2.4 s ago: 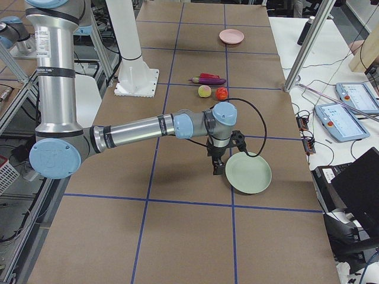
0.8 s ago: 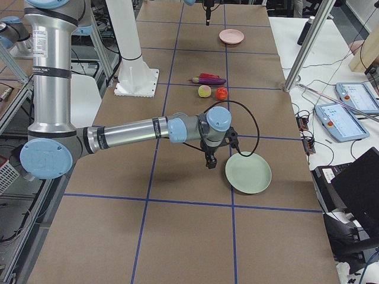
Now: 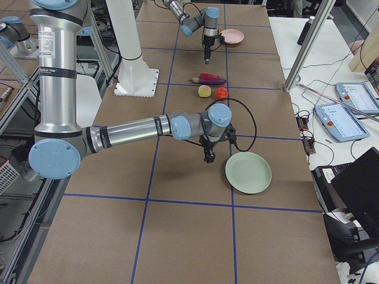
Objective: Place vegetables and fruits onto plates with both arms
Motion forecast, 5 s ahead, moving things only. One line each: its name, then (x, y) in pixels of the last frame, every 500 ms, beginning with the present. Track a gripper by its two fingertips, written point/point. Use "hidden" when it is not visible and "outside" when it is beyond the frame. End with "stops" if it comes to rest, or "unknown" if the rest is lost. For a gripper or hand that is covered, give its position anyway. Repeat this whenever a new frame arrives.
red chili pepper: (208, 76) (210, 75) (211, 73) (212, 71) (223, 51) (233, 34) (237, 30) (239, 29) (238, 31) stops
robot's left gripper: (206, 60)/(206, 64) (202, 72)/(203, 76) (201, 75)/(201, 77) (204, 71)/(204, 72) (215, 53)/(216, 54) (227, 33)/(228, 34) (232, 28)/(233, 30) (233, 29)/(234, 31) (233, 29)/(234, 31) (233, 26)/(237, 31) (234, 26)/(237, 31)
robot's right gripper: (201, 142)/(206, 159) (201, 141)/(205, 158) (201, 141)/(205, 158) (202, 140)/(206, 157) (213, 120)/(215, 135) (216, 95)/(216, 109) (219, 86)/(216, 98) (222, 85)/(219, 97) (227, 86)/(220, 97) (226, 86)/(219, 98) (224, 87)/(217, 98)

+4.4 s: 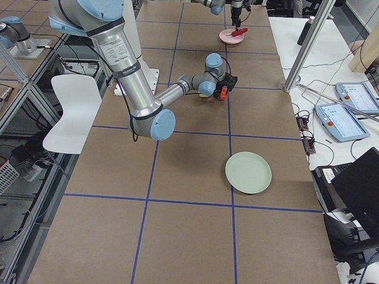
red pomegranate: (221, 93) (222, 93) (223, 92) (224, 91) (239, 103) (250, 121) (248, 154) (246, 172) (243, 178) (243, 176) (242, 175)
robot's left gripper: (233, 26)/(236, 31) (234, 26)/(237, 31) (234, 26)/(237, 31) (235, 26)/(239, 31) (227, 41)/(231, 45) (214, 60)/(217, 65) (208, 69)/(209, 74) (203, 73)/(204, 79) (201, 77)/(200, 83) (201, 79)/(199, 83) (201, 80)/(201, 83)
robot's right gripper: (227, 86)/(220, 97) (224, 87)/(217, 98) (224, 88)/(218, 97) (227, 85)/(221, 94) (242, 91)/(236, 101) (254, 117)/(250, 128) (254, 150)/(250, 161) (248, 164)/(242, 175) (251, 159)/(245, 172) (252, 157)/(245, 171) (251, 150)/(244, 164)

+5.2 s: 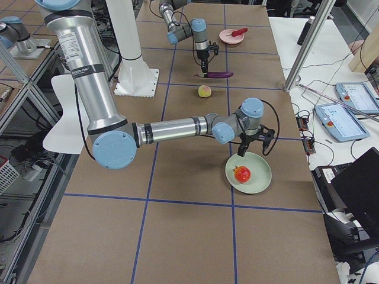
purple eggplant: (216, 75) (228, 55) (239, 35) stops
robot's left gripper: (207, 75)/(206, 77) (220, 55)/(221, 58) (231, 37)/(233, 40) (236, 35)/(238, 38) (235, 32)/(239, 38) (236, 29)/(240, 35) stops
robot's right gripper: (249, 140)/(242, 154) (236, 112)/(229, 126) (220, 97)/(215, 110) (217, 93)/(211, 106) (215, 93)/(210, 105) (212, 93)/(207, 105) (209, 86)/(202, 97) (208, 81)/(199, 91) (206, 82)/(197, 93) (207, 85)/(199, 95) (208, 86)/(201, 95)

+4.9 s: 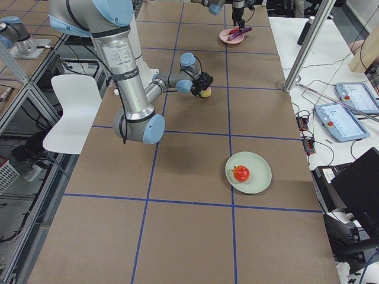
red pomegranate: (241, 173) (241, 173) (241, 173) (241, 173) (241, 173) (242, 176) (243, 181) stops
yellow peach: (204, 91) (218, 99) (231, 106) (241, 119) (245, 146) (244, 160) (242, 165) stops
robot's left gripper: (235, 27)/(240, 32) (235, 27)/(240, 32) (231, 24)/(235, 30) (226, 20)/(228, 26) (225, 14)/(226, 20) (225, 12)/(225, 18) (222, 9)/(223, 15) (220, 2)/(219, 8) outside/(218, 2) stops
robot's right gripper: (208, 86)/(200, 95) (214, 84)/(206, 93) (233, 90)/(226, 100) (244, 113)/(239, 124) (247, 144)/(244, 156) (248, 154)/(244, 168) (255, 155)/(252, 171) (251, 161)/(249, 181) (234, 171)/(234, 192) (223, 170)/(222, 191) (222, 167)/(222, 187)

